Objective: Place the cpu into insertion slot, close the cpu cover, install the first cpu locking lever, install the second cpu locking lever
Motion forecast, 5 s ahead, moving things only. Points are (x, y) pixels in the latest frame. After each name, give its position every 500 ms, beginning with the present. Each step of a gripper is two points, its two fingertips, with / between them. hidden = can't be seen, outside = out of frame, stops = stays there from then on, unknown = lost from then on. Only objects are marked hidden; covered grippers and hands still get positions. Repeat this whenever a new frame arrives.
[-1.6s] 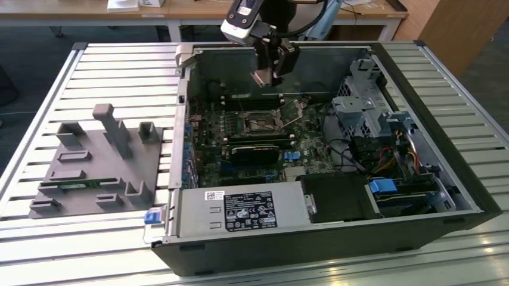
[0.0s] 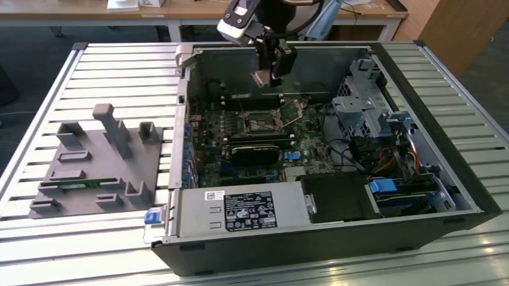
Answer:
silver cpu chip: (265, 78) (265, 79) (265, 80) (265, 81) (265, 82) (265, 83) (265, 84) (265, 88) (265, 90) stops
gripper: (273, 92)/(264, 78) (273, 93)/(265, 78) (272, 95)/(266, 80) (271, 96)/(266, 81) (271, 97)/(266, 82) (271, 97)/(266, 82) (271, 99)/(266, 84) (270, 102)/(266, 87) (270, 104)/(266, 90) stops

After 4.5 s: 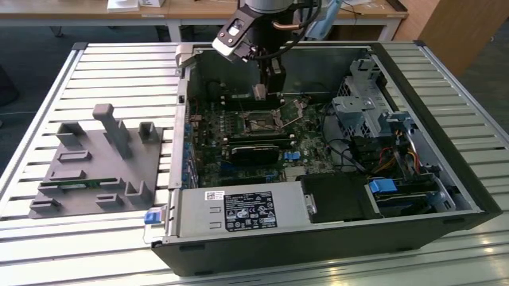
silver cpu chip: (265, 92) (265, 93) (264, 95) (264, 96) (264, 98) (263, 100) (263, 102) (262, 104) (262, 107) (262, 110) (262, 112)
gripper: (270, 106)/(265, 91) (270, 107)/(265, 93) (270, 109)/(265, 94) (270, 110)/(265, 95) (269, 112)/(265, 97) (269, 114)/(265, 99) (268, 116)/(265, 101) (268, 118)/(264, 103) (267, 121)/(264, 106) (267, 123)/(264, 109) (267, 125)/(263, 111)

